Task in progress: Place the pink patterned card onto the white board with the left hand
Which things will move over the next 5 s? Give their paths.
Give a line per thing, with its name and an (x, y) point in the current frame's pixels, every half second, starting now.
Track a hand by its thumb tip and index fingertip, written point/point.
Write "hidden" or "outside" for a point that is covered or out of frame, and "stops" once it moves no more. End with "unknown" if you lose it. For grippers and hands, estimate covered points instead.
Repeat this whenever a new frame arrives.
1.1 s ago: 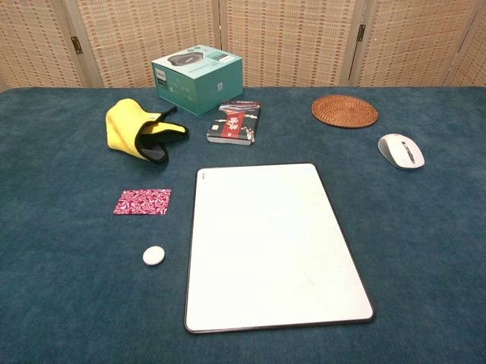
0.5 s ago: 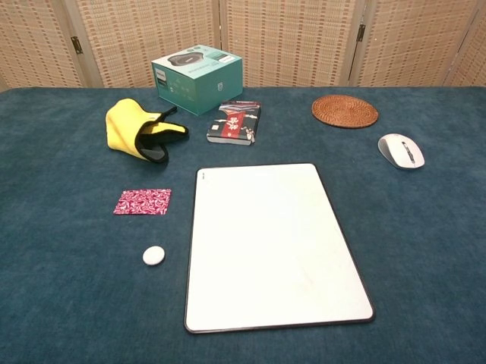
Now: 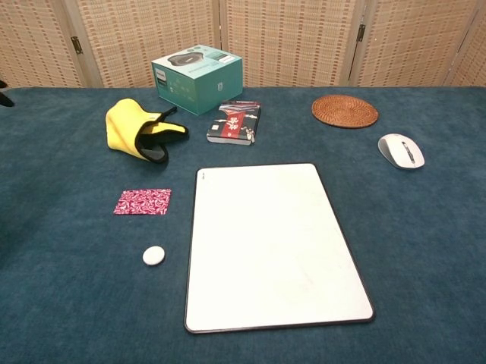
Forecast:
pink patterned card: (143, 202) (143, 202) (143, 202) (143, 202) (143, 201) (146, 200) (148, 198) (186, 187) (227, 208) (233, 217) (233, 217)
left robot hand: (0, 148)/(13, 105) (63, 187)/(99, 144) (98, 202)/(129, 166) (117, 213)/(144, 180) (122, 215)/(147, 185) (126, 215)/(148, 187) (125, 211)/(148, 183) (161, 201)/(187, 171) (199, 213)/(229, 178) (176, 214)/(211, 176) (136, 235)/(169, 206)

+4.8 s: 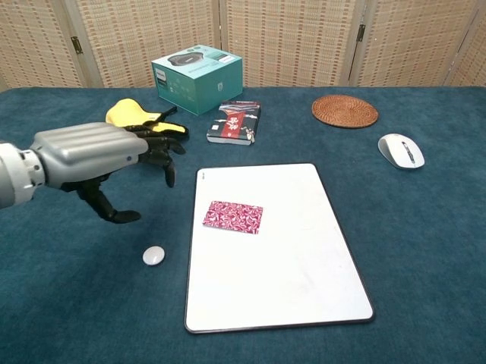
white round magnet: (153, 256) (153, 256) (153, 256) (154, 255) (157, 243) (183, 218) (221, 206) (241, 215) (244, 218) stops
left robot hand: (139, 216)/(171, 186) (133, 264)/(166, 237) (142, 265)/(167, 242) (146, 265)/(163, 246) (150, 253)/(165, 235) (176, 227)/(189, 209) (214, 215)/(226, 198) (232, 218)/(254, 193) (189, 176)/(213, 138) (52, 131)/(70, 83) outside

